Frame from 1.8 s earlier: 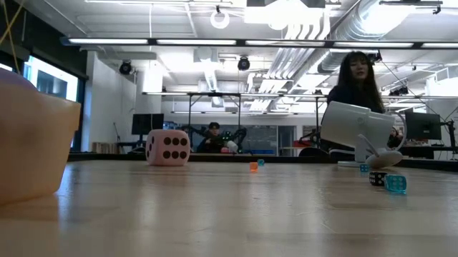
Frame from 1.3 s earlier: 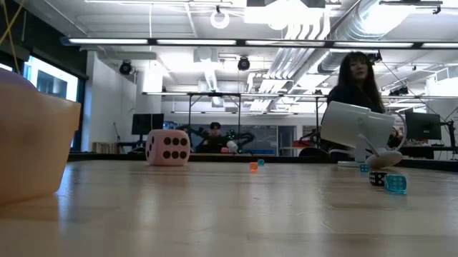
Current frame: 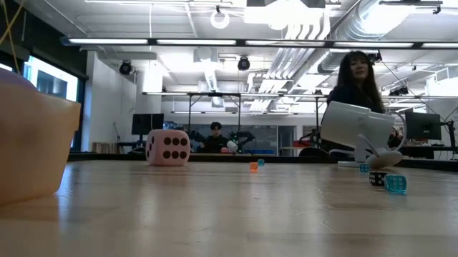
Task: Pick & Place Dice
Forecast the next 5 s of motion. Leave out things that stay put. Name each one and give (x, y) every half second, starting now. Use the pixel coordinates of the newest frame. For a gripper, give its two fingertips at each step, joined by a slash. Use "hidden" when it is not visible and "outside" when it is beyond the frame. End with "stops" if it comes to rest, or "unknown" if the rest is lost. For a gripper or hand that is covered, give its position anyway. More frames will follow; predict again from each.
orange plastic container: (34, 143) (34, 143) (35, 143) (36, 143) (36, 143) (37, 143) (37, 143) (30, 142) (26, 142) stops

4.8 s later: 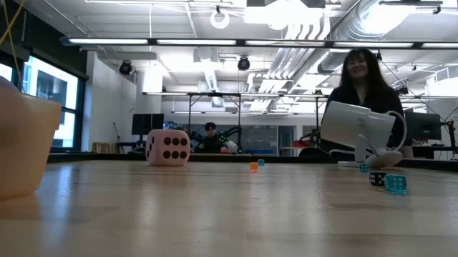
robot's right gripper: outside outside outside outside outside (262, 95)/(306, 102) (403, 82)/(415, 76) outside/(393, 3) (399, 26)/(439, 40) (377, 119)/(407, 118) (351, 149)/(382, 146)

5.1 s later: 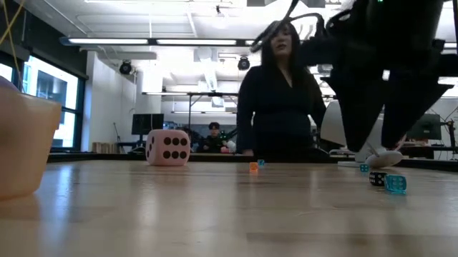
small black die with white pips: (378, 178) (378, 178) (378, 178) (378, 178) (378, 178) (341, 155) (278, 115) (216, 76) hidden hidden hidden
robot's right gripper: (351, 152)/(381, 148) (356, 169)/(388, 165) (349, 171)/(381, 168) (352, 173)/(385, 170) (354, 187)/(386, 183) (361, 186)/(372, 184) (349, 182)/(353, 181) (215, 79)/(219, 82) outside outside outside

